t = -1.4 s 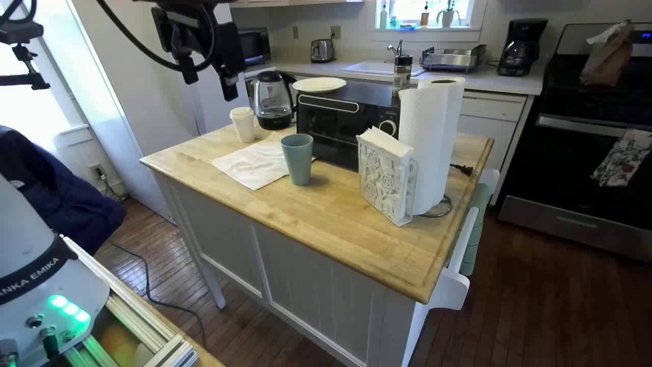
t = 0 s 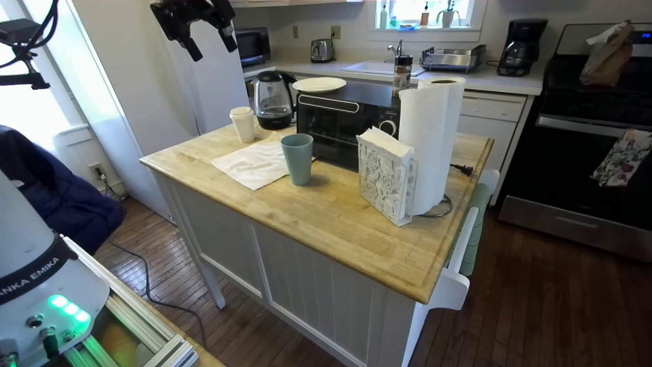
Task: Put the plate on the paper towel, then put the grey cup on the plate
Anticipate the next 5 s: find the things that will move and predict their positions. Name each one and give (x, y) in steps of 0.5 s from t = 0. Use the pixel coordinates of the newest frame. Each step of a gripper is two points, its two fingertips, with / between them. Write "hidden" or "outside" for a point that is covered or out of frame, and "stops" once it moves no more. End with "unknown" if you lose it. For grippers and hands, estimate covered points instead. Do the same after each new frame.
gripper: (232, 52)/(200, 60) (237, 40)/(216, 64) (246, 36)/(231, 68) (245, 36)/(230, 68) (239, 40)/(227, 72) (246, 47)/(240, 80) (270, 55)/(264, 85) (283, 61)/(277, 89) (291, 66)/(286, 93) (298, 70)/(294, 93) (301, 75)/(297, 90)

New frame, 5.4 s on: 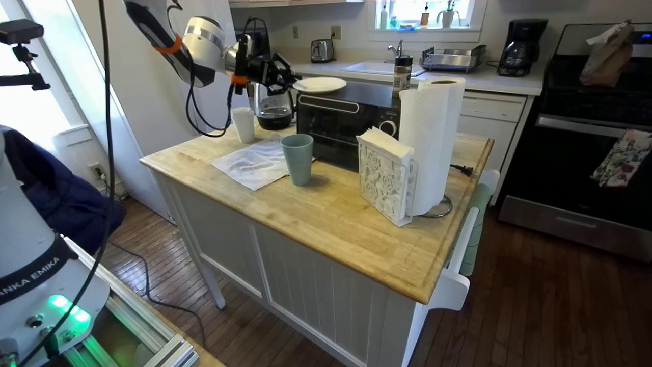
white plate: (319, 85) (322, 85) (324, 82) (321, 82) (307, 74) (286, 83) (266, 91) (260, 97) (257, 102) (254, 116) (249, 146)
gripper: (301, 77)/(299, 87) (301, 82)/(300, 86) (302, 85)/(302, 86) (300, 84)/(300, 86) (286, 74)/(286, 76) (267, 70)/(266, 72) (246, 86)/(246, 87) (237, 98)/(237, 99) (237, 97)/(237, 99) (236, 111)/(236, 112) (232, 139)/(231, 140)

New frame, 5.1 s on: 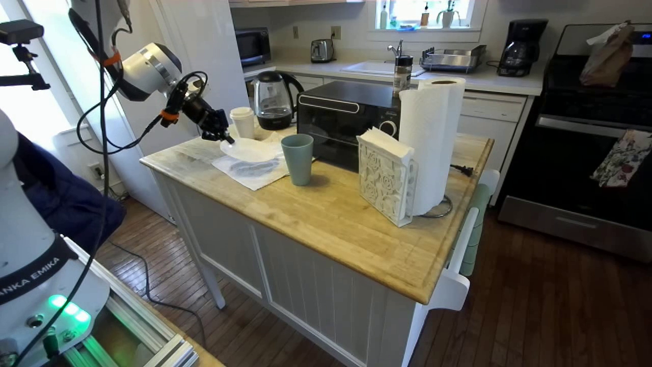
gripper: (232, 142)/(232, 143) (237, 147)/(237, 148) (239, 145)/(238, 146) (243, 145)/(241, 149) (239, 129)/(231, 142) (249, 121)/(238, 134) (256, 122)/(244, 134) (272, 116)/(262, 124) (286, 109)/(278, 116) (302, 125)/(294, 127) (303, 143)/(295, 141)

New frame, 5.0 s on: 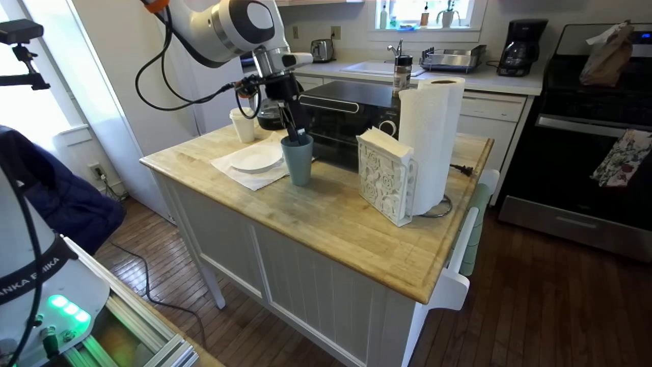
grey-green cup: (298, 159) (297, 159) (293, 154) (283, 139) (261, 129) (252, 134) (246, 138) (249, 140) stops
gripper: (303, 143)/(295, 141) (298, 156)/(293, 152) (293, 153)/(292, 152) (288, 137)/(287, 137) (261, 126)/(260, 126) (250, 133)/(249, 132) (249, 140)/(249, 139) (253, 139)/(253, 139) (256, 141)/(253, 138) (261, 133)/(251, 124) (263, 106)/(250, 96)

